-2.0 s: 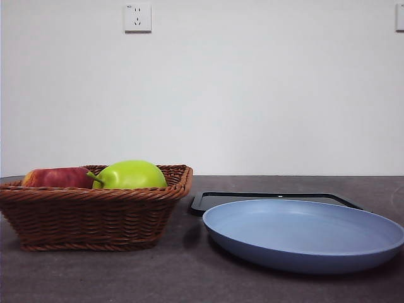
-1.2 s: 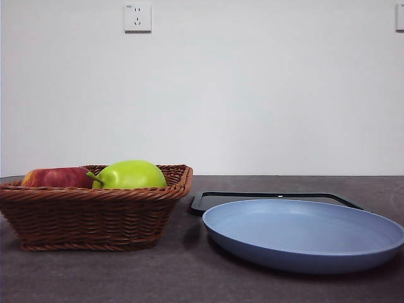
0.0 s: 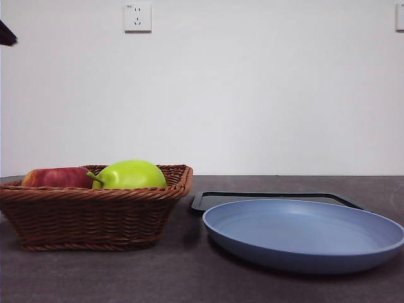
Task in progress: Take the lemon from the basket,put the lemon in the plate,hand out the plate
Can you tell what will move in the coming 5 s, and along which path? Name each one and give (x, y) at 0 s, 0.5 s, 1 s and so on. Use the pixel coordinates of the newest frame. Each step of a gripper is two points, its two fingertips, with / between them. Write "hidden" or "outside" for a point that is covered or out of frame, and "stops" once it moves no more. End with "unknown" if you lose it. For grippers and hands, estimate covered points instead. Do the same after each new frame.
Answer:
blue plate: (304, 235) (304, 235) (304, 235) (308, 228) (324, 195) (326, 166) (326, 157) (309, 158) (296, 152) (300, 158) (299, 161)
yellow lemon: hidden hidden hidden hidden hidden hidden (119, 116) (193, 70) (266, 88) (298, 126) (298, 143)
left gripper: (16, 40)/(13, 44) (58, 51)/(47, 64) (72, 39)/(41, 75) (77, 38)/(45, 76) (95, 59)/(59, 94) (119, 152)/(80, 163) (136, 147)/(97, 148) (222, 74)/(175, 85) (303, 95)/(242, 103) (313, 88)/(256, 101) outside
right gripper: outside outside (388, 183)/(403, 195) (379, 226)/(402, 241) (397, 177)/(403, 192) (400, 149)/(403, 164) (400, 141)/(403, 155) (383, 151)/(393, 164) (371, 152)/(384, 164) (377, 155)/(389, 166) (365, 155)/(375, 160)

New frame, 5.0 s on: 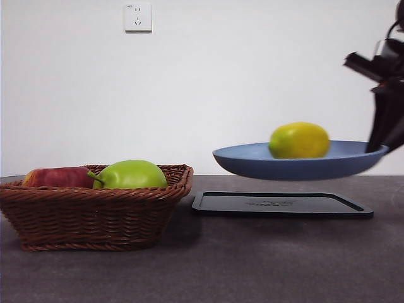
blue plate: (300, 160) (275, 186) (267, 195) stops
yellow lemon: (299, 142) (276, 172) (269, 183) stops
right gripper: (367, 154)/(377, 158) (330, 182)/(338, 186) (312, 186)/(333, 195) (311, 86)/(385, 85) outside outside outside outside outside outside outside

